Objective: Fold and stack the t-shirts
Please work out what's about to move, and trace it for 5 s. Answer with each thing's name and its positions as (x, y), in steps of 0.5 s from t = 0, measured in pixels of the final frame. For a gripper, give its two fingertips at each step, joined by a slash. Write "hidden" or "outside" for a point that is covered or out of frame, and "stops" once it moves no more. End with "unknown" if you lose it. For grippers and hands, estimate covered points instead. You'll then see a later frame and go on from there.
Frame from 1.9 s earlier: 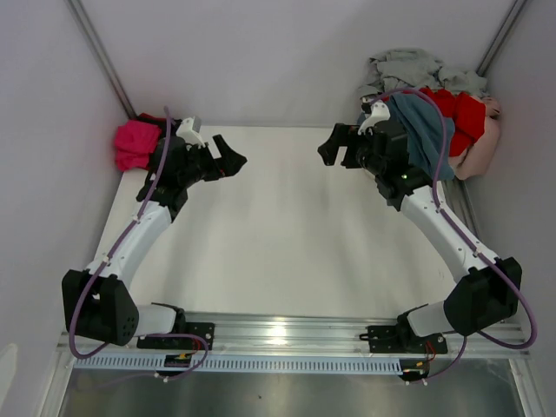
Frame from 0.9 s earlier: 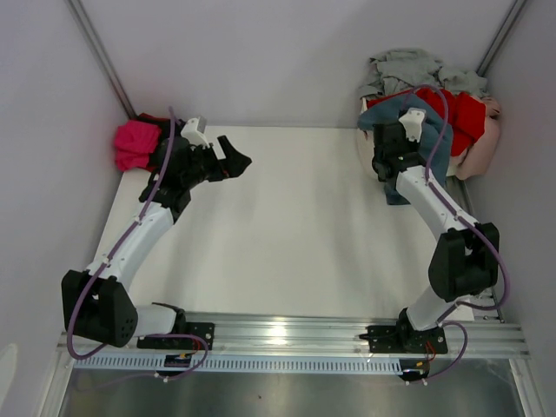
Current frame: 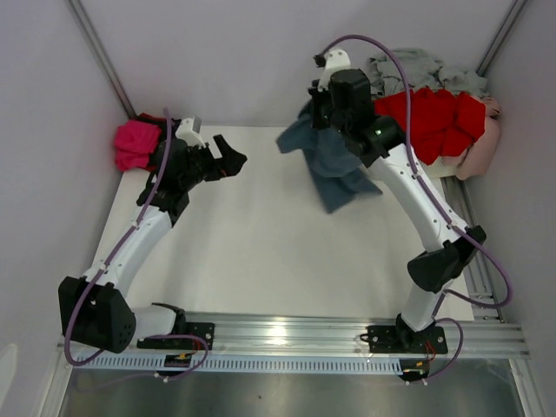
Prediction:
blue-grey t-shirt: (332, 156) (299, 186) (272, 210) (273, 210) (276, 212) (278, 214) (280, 216) (283, 218) (276, 209) (264, 192) (269, 194)
robot's left gripper: (221, 161)/(245, 157) (203, 160)/(229, 153) (206, 177)/(232, 169) (217, 228)/(243, 217) (217, 244)/(242, 231) (225, 243)/(245, 232) (221, 235)/(237, 226) (229, 220)/(229, 220) (209, 194)/(209, 194) (151, 129)/(151, 129) (162, 141)/(162, 141)
robot's right gripper: (312, 109)/(312, 109) (288, 130)/(288, 130) (332, 212)/(332, 212) (326, 208)/(326, 208) (328, 208)/(328, 208) (330, 211)/(330, 211) (331, 213)/(331, 213) (333, 211)/(333, 211) (337, 209)/(337, 209) (334, 184)/(334, 184) (332, 176)/(332, 176)

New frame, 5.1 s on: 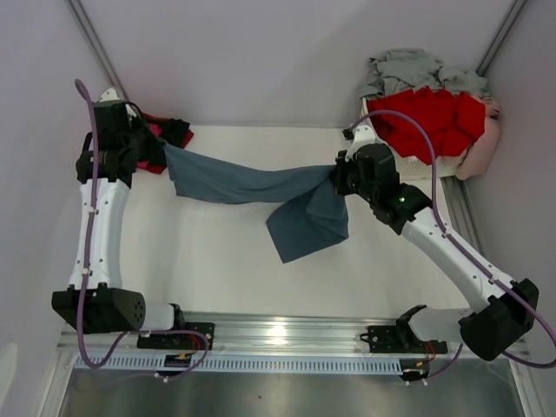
blue-grey t-shirt: (270, 195) (276, 193) (339, 211) (376, 243) (274, 226) (266, 220) (284, 226) (291, 207) (280, 219) (269, 233) (277, 231)
robot's left gripper: (162, 141)/(162, 141) (162, 145)/(162, 145) (110, 159)/(110, 159) (152, 181)/(152, 181) (160, 172)/(160, 172) (167, 170)/(167, 170) (177, 166)/(177, 166) (187, 166)/(187, 166) (191, 167)/(191, 167) (191, 170)/(191, 170) (207, 173)/(208, 173)
robot's right gripper: (332, 175)/(332, 175) (331, 170)/(331, 170) (415, 157)/(415, 157) (340, 199)/(340, 199) (247, 179)/(247, 179) (329, 170)/(329, 170) (318, 185)/(318, 185) (346, 166)/(346, 166) (265, 144)/(265, 144) (285, 170)/(285, 170) (317, 189)/(317, 189)

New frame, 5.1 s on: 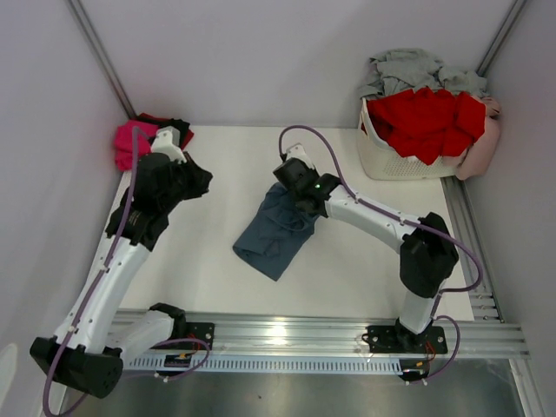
blue-grey t-shirt: (278, 230) (278, 233) (277, 232) (279, 231) (278, 229) (263, 210) (266, 246) (263, 252) stops
robot's left gripper: (210, 175)/(211, 174) (252, 235)/(264, 234) (259, 253)/(271, 253) (265, 254)/(275, 254) (272, 251)/(272, 251) (234, 205)/(234, 205) (186, 202)/(186, 202) (183, 212)/(183, 212) stops
robot's right gripper: (319, 191)/(319, 191) (328, 199)/(328, 199) (327, 203)/(327, 203) (325, 206)/(325, 206) (324, 206)/(324, 206) (328, 215)/(328, 215) (339, 221)/(339, 221) (330, 225)/(348, 219) (322, 239)/(337, 235) (304, 261)/(318, 258) (295, 278)/(307, 274)

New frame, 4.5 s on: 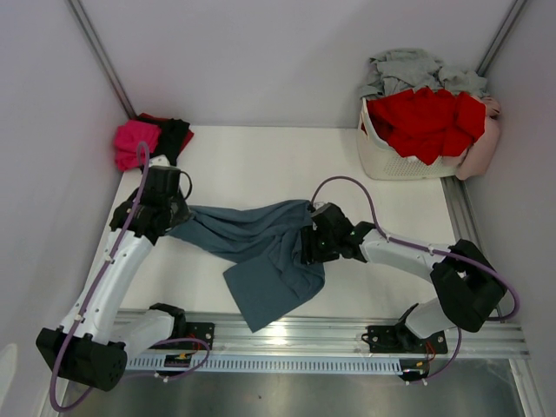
blue-grey t-shirt: (261, 253) (261, 253) (262, 254) (263, 255) (264, 255) (265, 254) (269, 250) (272, 244) (267, 247) (262, 250) (261, 250)
robot's left gripper: (182, 213)/(182, 213) (185, 213)/(185, 213) (187, 214)/(187, 214) (187, 214)/(187, 214) (187, 222)/(187, 222) (187, 226)/(187, 226) (188, 226)/(188, 226) (185, 229)/(185, 229) (168, 234)/(170, 233) (160, 236)/(185, 220) (168, 251)/(183, 236)
robot's right gripper: (302, 260)/(315, 258) (296, 282)/(308, 277) (298, 290)/(309, 285) (298, 297)/(308, 292) (295, 297)/(301, 294) (301, 294)/(301, 294) (319, 278)/(319, 278) (348, 262)/(348, 262) (362, 255)/(364, 255) (348, 248)/(355, 248) (328, 256)/(333, 257)

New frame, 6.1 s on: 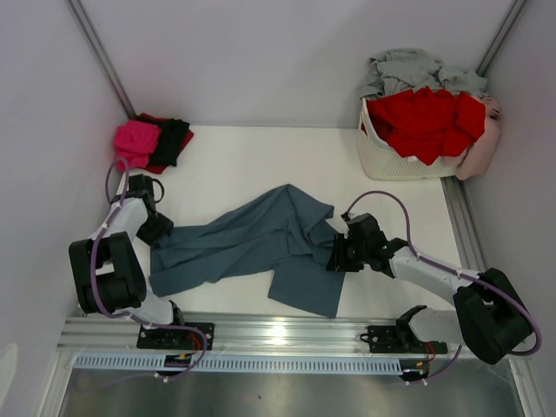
robot's left gripper: (159, 246)/(167, 235) (167, 252)/(169, 249) (161, 256)/(170, 244) (166, 263)/(172, 254) (162, 259)/(167, 252) (162, 253)/(165, 249) (165, 248)/(165, 248) (165, 242)/(165, 242) stops
robot's right gripper: (327, 267)/(333, 267) (328, 264)/(334, 265) (328, 266)/(334, 266) (328, 266)/(334, 266) (329, 265)/(335, 265) (331, 264)/(337, 265) (331, 264)/(337, 264) (337, 262)/(342, 263) (335, 261)/(342, 262) (337, 263)/(346, 264) (341, 263)/(343, 263)

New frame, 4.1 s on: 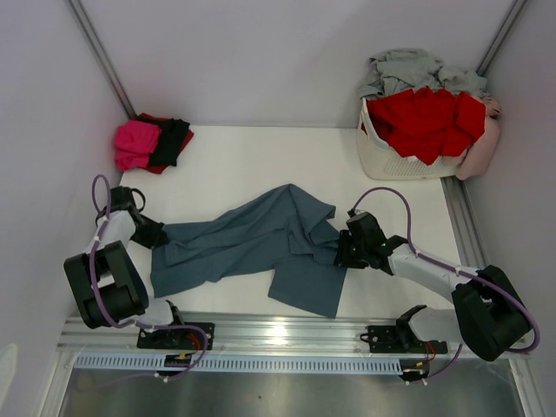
blue-grey t-shirt: (260, 249) (260, 249) (260, 249) (261, 249) (261, 245) (265, 237) (269, 228) (279, 221) (302, 214) (289, 217) (268, 224)
robot's left gripper: (166, 242)/(166, 242) (167, 242)/(167, 242) (169, 242)/(169, 242) (167, 238)/(167, 238) (165, 202)/(165, 202) (144, 191)/(144, 191) (130, 181)/(130, 181) (110, 159)/(110, 159) (105, 158)/(105, 158) (94, 159)/(94, 159) (141, 161)/(141, 161)
robot's right gripper: (335, 262)/(343, 262) (338, 263)/(346, 264) (341, 263)/(342, 263) (341, 257)/(341, 257) (349, 202)/(349, 202) (403, 174)/(403, 174) (434, 159)/(434, 159) (481, 135)/(481, 135) (533, 138)/(533, 138) (508, 129)/(508, 129) (387, 141)/(387, 141)

